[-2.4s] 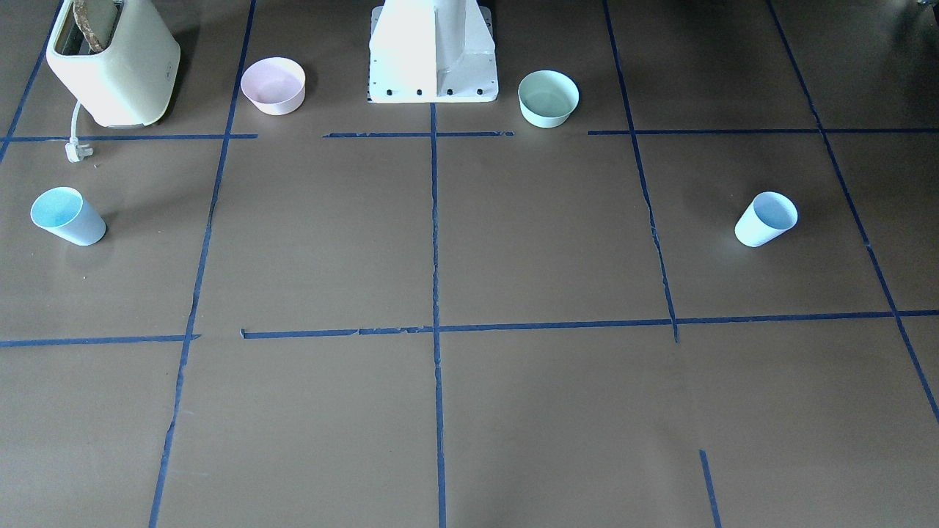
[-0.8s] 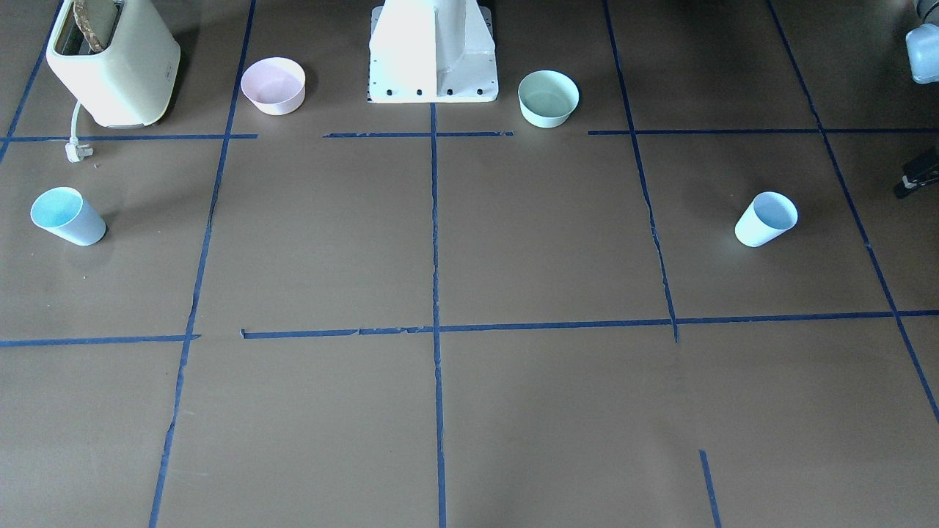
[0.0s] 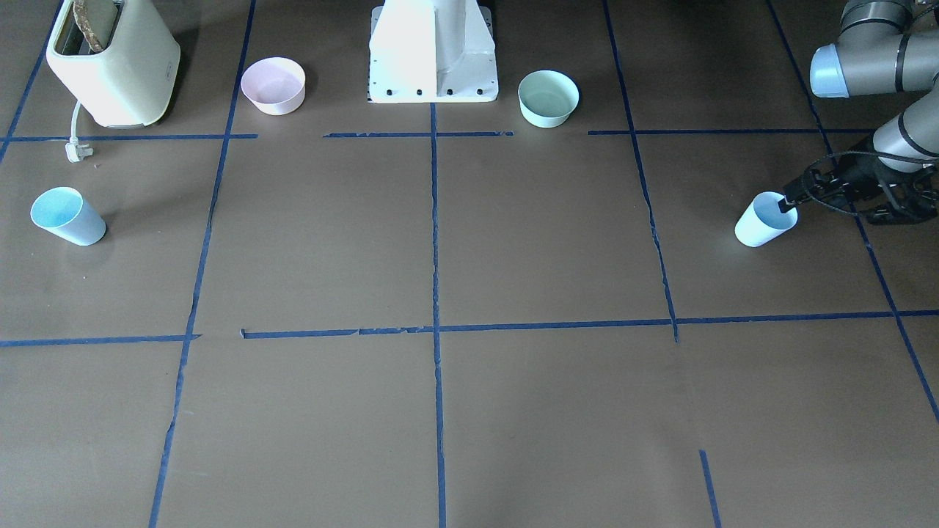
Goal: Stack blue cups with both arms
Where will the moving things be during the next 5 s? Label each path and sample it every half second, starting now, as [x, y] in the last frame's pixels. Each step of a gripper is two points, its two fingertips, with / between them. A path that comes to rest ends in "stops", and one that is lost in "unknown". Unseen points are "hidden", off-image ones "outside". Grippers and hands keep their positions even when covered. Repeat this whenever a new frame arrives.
light blue cup: [766, 219] [766, 219] [735, 226] [675, 231] [533, 219] [430, 213] stops
robot's left gripper: [827, 207]/[782, 208] [809, 207]/[766, 208] [785, 217]/[770, 217] [686, 230]/[685, 230] [497, 211]/[495, 211] [448, 211]/[446, 211] [452, 214]/[451, 214] [457, 214]/[450, 214] [475, 202]/[431, 200] [496, 190]/[444, 189] [497, 189]/[445, 188]
robot's right gripper: outside outside outside outside outside outside outside outside outside [26, 225]/outside [50, 212]/[1, 223]

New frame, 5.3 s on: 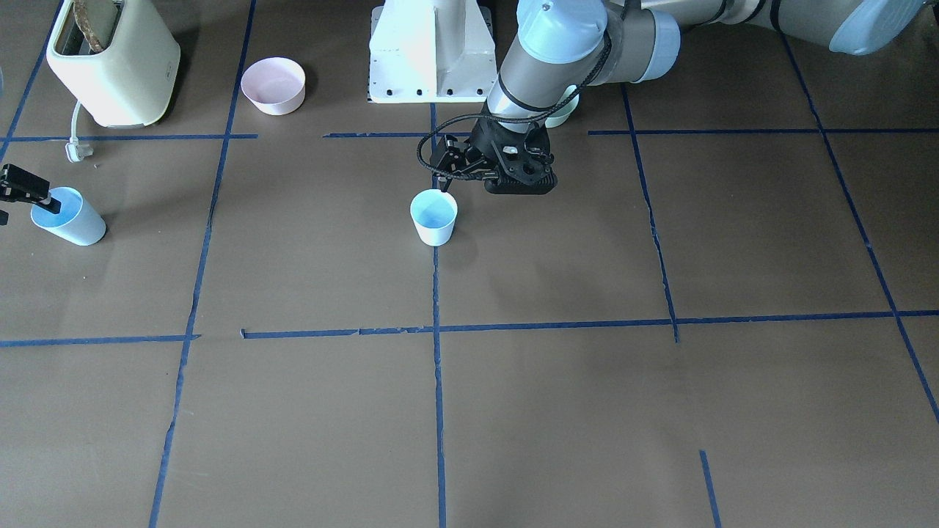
light blue cup: [68, 216] [75, 215] [83, 214] [150, 212] [268, 200] [405, 183] [430, 194] [433, 203] [433, 212] stops
robot's left gripper: [497, 188]/[444, 186] [500, 190]/[447, 189] [521, 186]/[467, 184] [545, 187]/[491, 185] [585, 202]/[532, 203] [634, 213]/[581, 214] [639, 211]/[585, 211] [637, 208]/[583, 208] [636, 207]/[582, 206] [645, 210]/[591, 209] [745, 229]/[687, 221]
robot's right gripper: [57, 209]/[9, 220] [66, 209]/[21, 219] [60, 218]/[57, 219] [119, 223]/[117, 223] [263, 200]/[261, 200] [380, 184]/[378, 184] [408, 192]/[406, 192] [413, 193]/[411, 193] [412, 195]/[409, 195] [406, 192]/[356, 196] [219, 222]/[154, 231]

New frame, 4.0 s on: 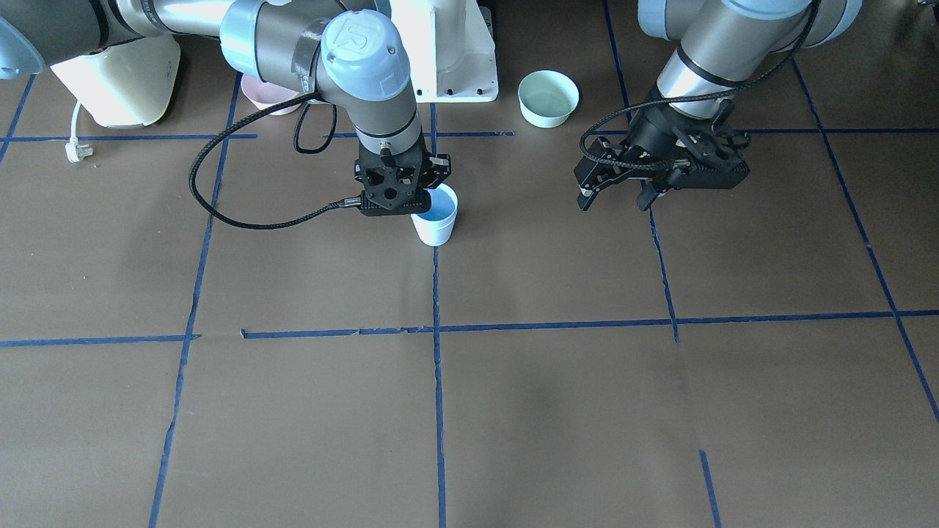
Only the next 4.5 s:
robot's left gripper: [636, 207]/[582, 206] [647, 210]/[593, 209] [754, 230]/[696, 222] [930, 257]/[867, 243] outside outside outside outside stops
robot's right gripper: [414, 195]/[407, 195] [401, 193]/[349, 196] [208, 224]/[142, 233] [31, 245]/outside outside outside outside stops

